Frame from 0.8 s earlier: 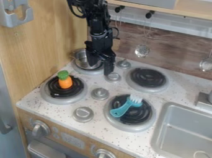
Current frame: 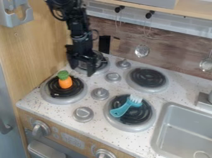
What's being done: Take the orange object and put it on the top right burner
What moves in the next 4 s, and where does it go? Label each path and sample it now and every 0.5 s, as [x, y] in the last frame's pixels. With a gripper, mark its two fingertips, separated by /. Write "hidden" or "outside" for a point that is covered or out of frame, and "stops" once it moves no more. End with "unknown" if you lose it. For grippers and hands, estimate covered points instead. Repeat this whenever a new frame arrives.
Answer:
orange toy carrot with green top: [65, 80] [65, 80] [64, 81] [67, 77] [83, 71] [113, 71] [135, 74] [146, 72] [145, 73]
black robot gripper: [74, 69]/[89, 77] [56, 69]/[73, 76] [56, 79]/[72, 85] [59, 78]/[72, 83] [75, 71]/[86, 77] [104, 71]/[115, 77] [126, 74]/[136, 80] [138, 73]/[148, 79] [137, 74]/[147, 80]

